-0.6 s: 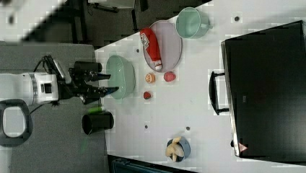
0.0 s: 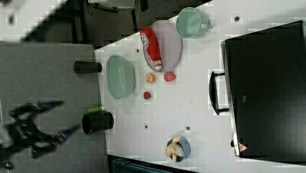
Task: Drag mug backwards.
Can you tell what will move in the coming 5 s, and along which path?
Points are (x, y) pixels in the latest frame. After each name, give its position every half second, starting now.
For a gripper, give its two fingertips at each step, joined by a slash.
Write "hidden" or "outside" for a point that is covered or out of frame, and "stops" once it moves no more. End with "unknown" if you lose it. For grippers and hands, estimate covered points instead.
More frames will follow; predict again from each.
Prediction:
green mug: (193, 23) (193, 23) (193, 23) (193, 23) (193, 23) (193, 23) (189, 28) (190, 36) (191, 50) (193, 71) (194, 91)
black robot gripper: (64, 102)/(81, 125) (107, 77)/(119, 99) (149, 51)/(157, 73) (176, 36)/(181, 58) (182, 34)/(186, 55) (188, 33)/(191, 52) (190, 37)/(196, 49) (192, 47)/(197, 54) (193, 62)/(196, 68) (196, 82)/(198, 88) (199, 102)/(201, 108)

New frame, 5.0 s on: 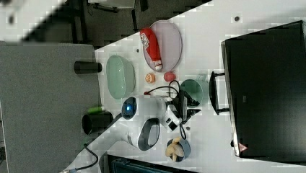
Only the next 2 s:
green mug: (195, 92) (198, 105) (198, 110) stops
black robot gripper: (199, 104)/(201, 110) (200, 117)/(200, 123) (197, 118)/(195, 131) (185, 111)/(184, 132) (134, 80)/(144, 103)

